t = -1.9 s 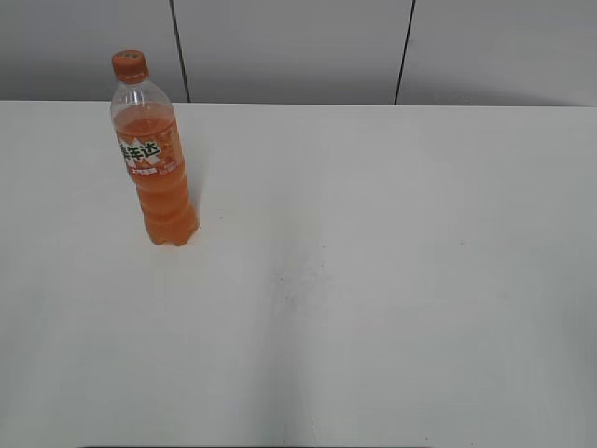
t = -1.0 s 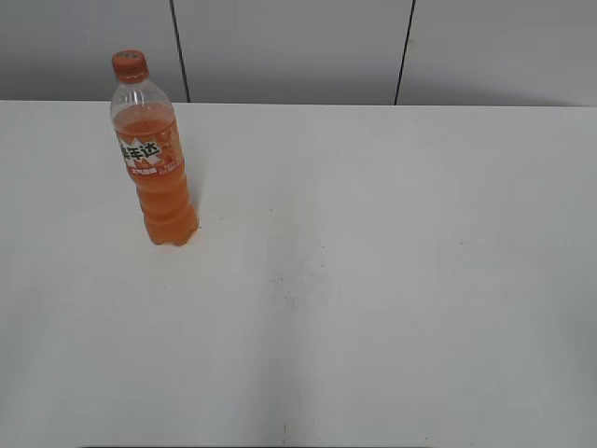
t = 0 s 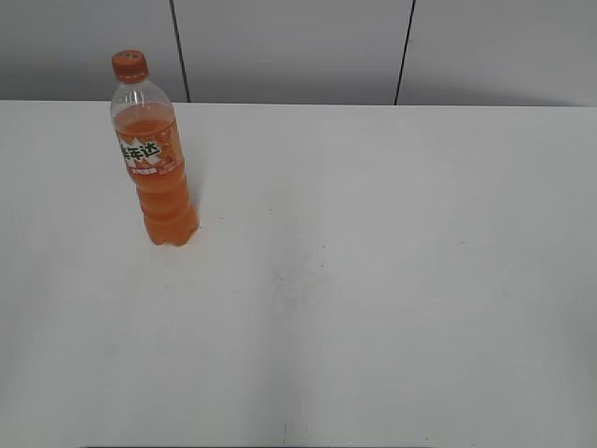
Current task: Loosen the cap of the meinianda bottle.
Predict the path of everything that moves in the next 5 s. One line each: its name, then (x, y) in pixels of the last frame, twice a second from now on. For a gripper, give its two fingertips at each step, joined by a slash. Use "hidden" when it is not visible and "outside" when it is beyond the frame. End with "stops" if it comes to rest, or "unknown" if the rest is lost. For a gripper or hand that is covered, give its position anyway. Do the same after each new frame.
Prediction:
robot's left gripper: outside outside outside outside (2, 111)/(50, 120) (101, 203)/(132, 221) (114, 205)/(141, 227) (109, 206)/(134, 231) (108, 168)/(126, 197) (148, 165)/(157, 191) (187, 174)/(192, 199)

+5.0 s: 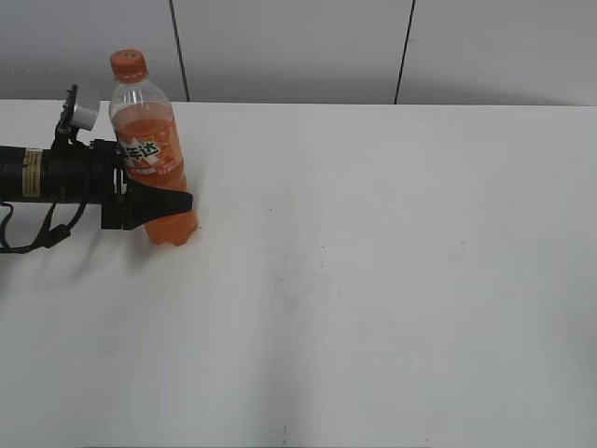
orange Meinianda soda bottle: (153, 157) (154, 154) (196, 145) (277, 157) (295, 178) (295, 192) stops
robot's left gripper: (187, 174)/(192, 199) (188, 178)/(191, 196) (218, 178)/(220, 198) (318, 190)/(319, 216) (325, 206)/(327, 233) (323, 221)/(325, 248) (324, 227)/(324, 254) stops

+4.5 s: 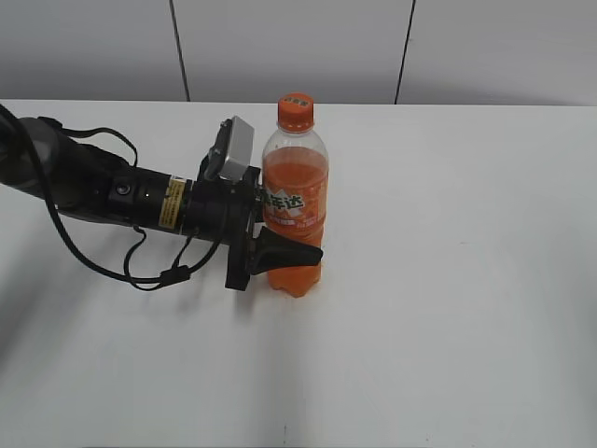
robot's right gripper: outside outside outside outside (499, 6)/(551, 24) (378, 33)/(432, 52) (282, 48)/(338, 67) (261, 90)/(317, 102) (271, 91)/(326, 101) (270, 108)/(323, 116) (275, 108)/(319, 115)

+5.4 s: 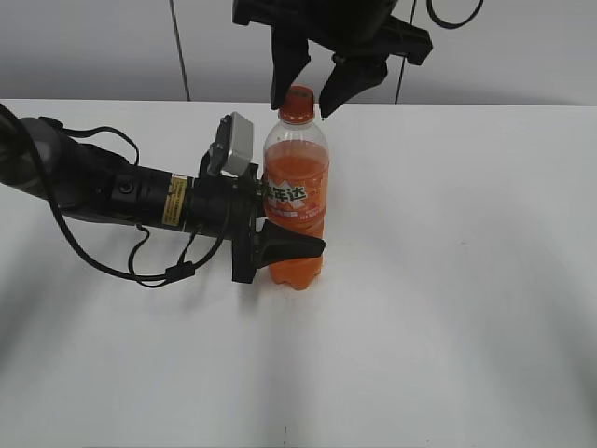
robot's right gripper: (275, 106)/(316, 113) (280, 107)/(310, 112) (281, 111)/(309, 109) (284, 116)/(305, 106) (281, 121)/(293, 105) (286, 123)/(292, 103) (296, 122)/(295, 100) (296, 122)/(294, 100) (296, 122)/(294, 100) (296, 123)/(294, 99) (294, 118)/(293, 88)

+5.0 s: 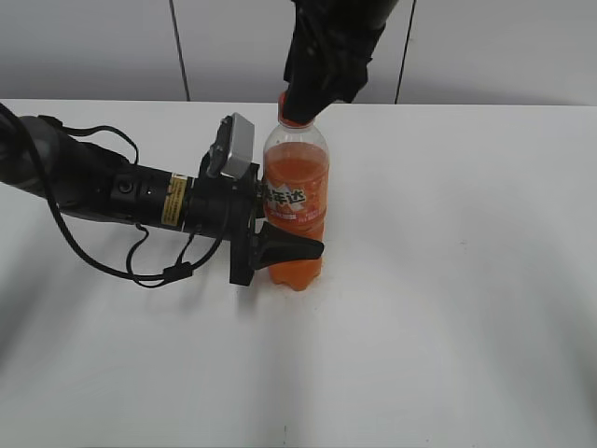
robot's right gripper: (294, 118)/(293, 88) (281, 72)/(300, 49) (292, 51)/(334, 57) (282, 61)/(330, 73) (275, 92)/(323, 100) (271, 85)/(319, 95) (272, 107)/(319, 114) (279, 109)/(310, 114) (281, 114)/(308, 110) (283, 120)/(299, 105) (284, 124)/(289, 104)

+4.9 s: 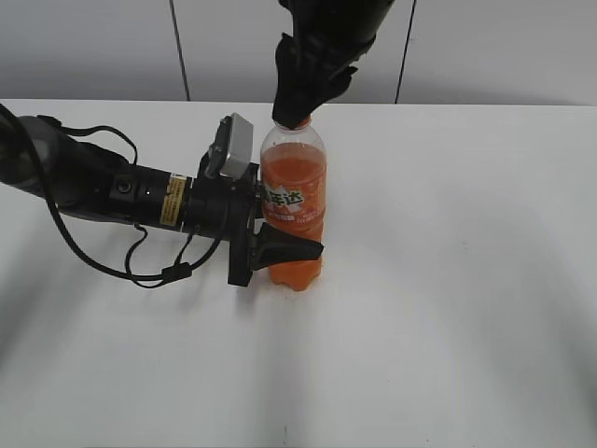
robot's right gripper: (283, 124)/(290, 104) (288, 127)/(285, 104) (292, 127)/(282, 104) (291, 128)/(280, 104) (291, 128)/(280, 104) (290, 129)/(278, 101) (289, 132)/(276, 99) (292, 132)/(280, 99) (291, 112)/(280, 77) (255, 80)/(271, 55) (268, 36)/(312, 43)

